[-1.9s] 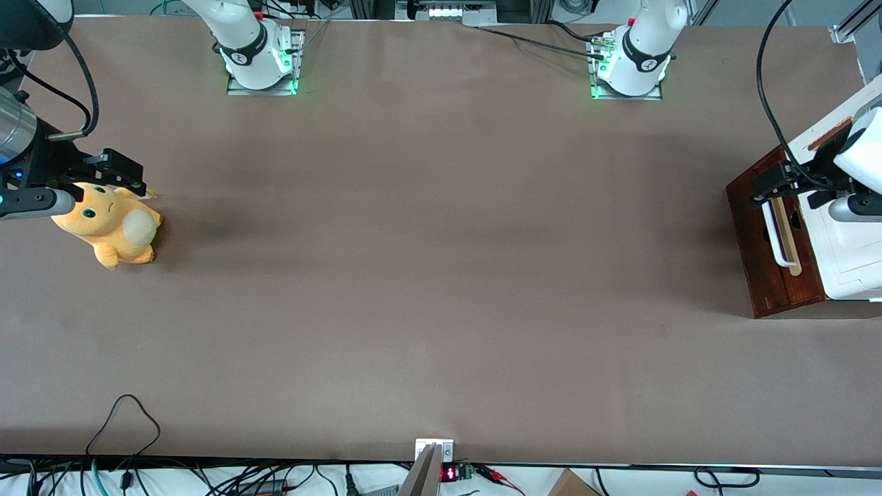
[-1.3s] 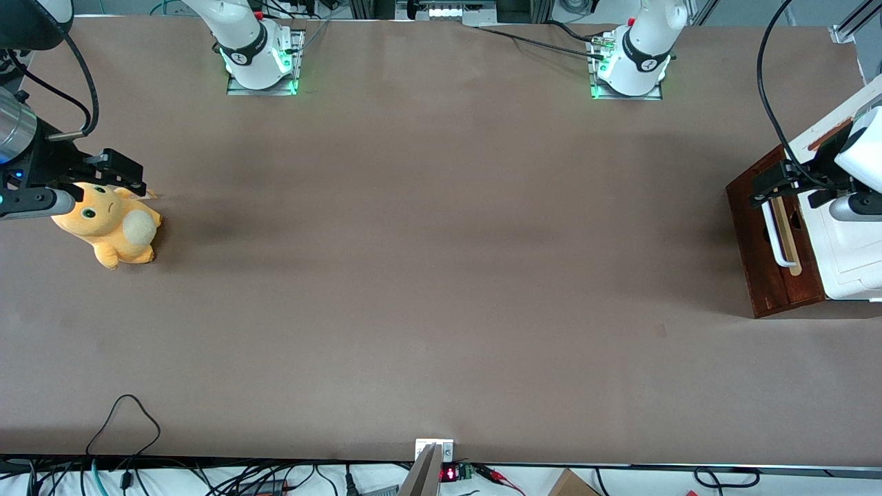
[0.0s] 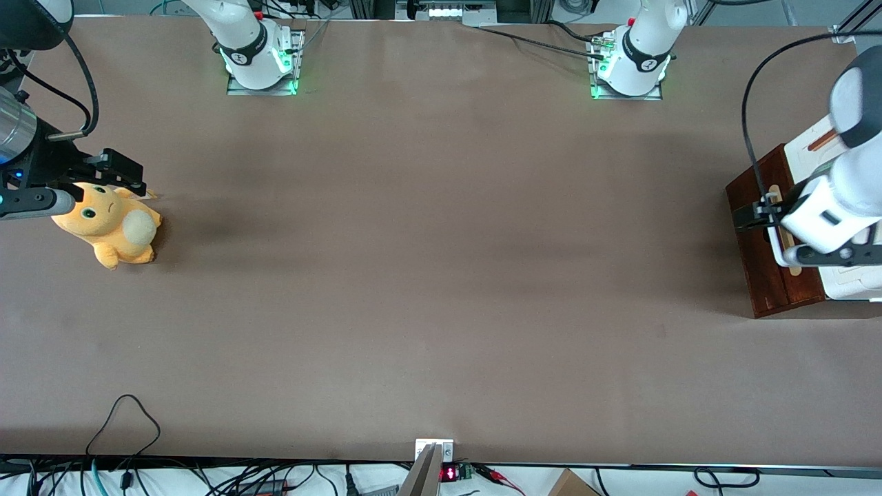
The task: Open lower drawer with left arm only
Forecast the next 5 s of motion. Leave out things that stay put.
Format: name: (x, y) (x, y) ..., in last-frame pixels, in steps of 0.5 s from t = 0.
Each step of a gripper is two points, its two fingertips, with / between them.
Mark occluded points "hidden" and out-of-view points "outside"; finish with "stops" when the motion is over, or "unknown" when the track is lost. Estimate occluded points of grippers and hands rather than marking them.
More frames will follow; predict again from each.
gripper: (740, 227)/(794, 225) (724, 233)/(778, 231) (732, 227)/(785, 229) (733, 226)/(778, 225) (735, 225)/(775, 222) (722, 228)/(755, 225) (729, 231)/(763, 228) (738, 233)/(769, 229) (745, 233)/(775, 229) (755, 232)/(786, 228) (757, 233)/(787, 230)

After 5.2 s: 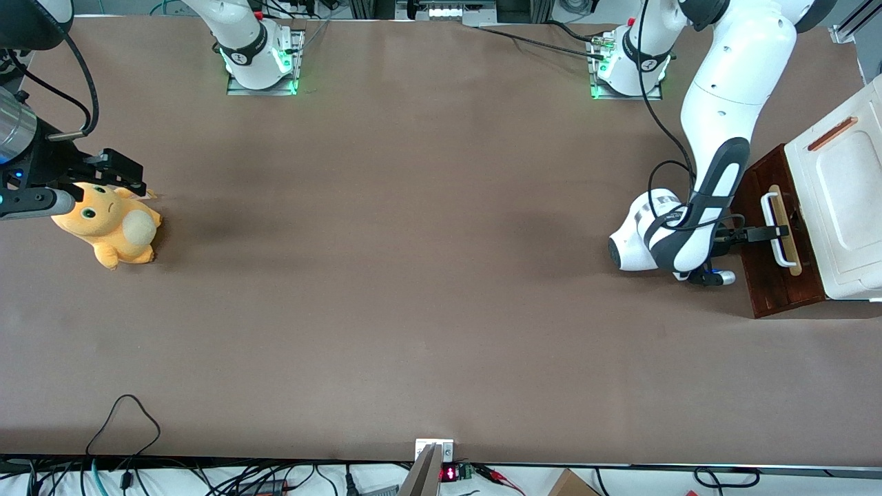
gripper: (759, 232)/(789, 230) (762, 231)/(792, 228) (766, 230)/(793, 228) (770, 230)/(792, 228) (775, 228)/(792, 226) (778, 227)/(791, 226) (780, 227)/(790, 226) (783, 226)/(789, 225) (783, 226)/(789, 226) (780, 227)/(786, 226) (773, 228)/(779, 227)

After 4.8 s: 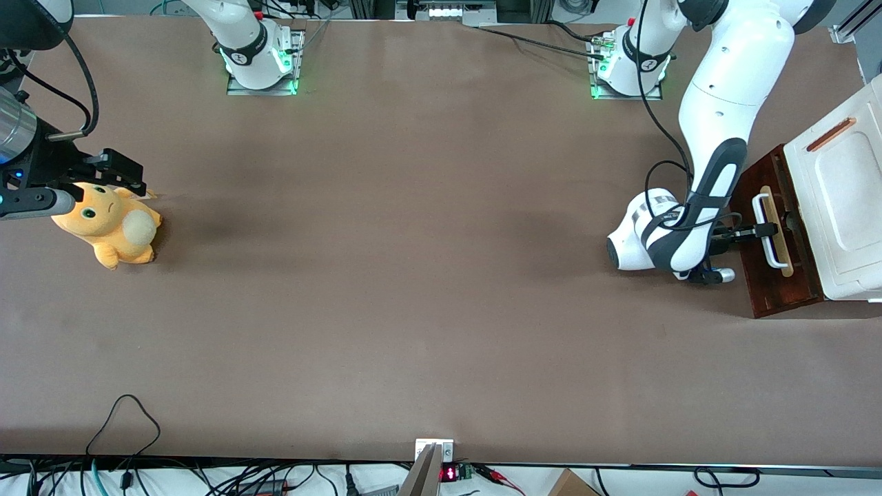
dark wooden drawer with white handle: (786, 229) (780, 229) (777, 229) (775, 228) (772, 228) (770, 227) (769, 227) stops
gripper: (776, 228)/(781, 227) (767, 227)/(772, 227) (760, 226)/(765, 225) (757, 225)/(762, 224) (753, 225)/(757, 225) (749, 226)/(753, 225) (746, 226)/(751, 225) (740, 225)/(744, 224) (737, 224)/(741, 224) (734, 224)/(738, 223) (729, 221)/(735, 220)

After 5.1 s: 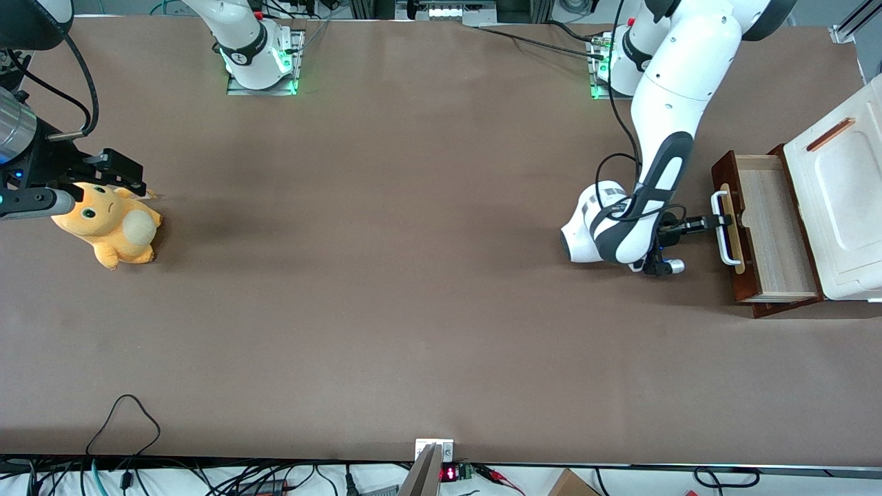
gripper: (726, 220)/(733, 218) (704, 215)/(725, 211) (692, 216)/(718, 210) (688, 229)/(726, 220) (724, 219)/(778, 215) (745, 218)/(799, 208) (756, 211)/(812, 203) (749, 204)/(805, 205) (746, 200)/(802, 200) stops

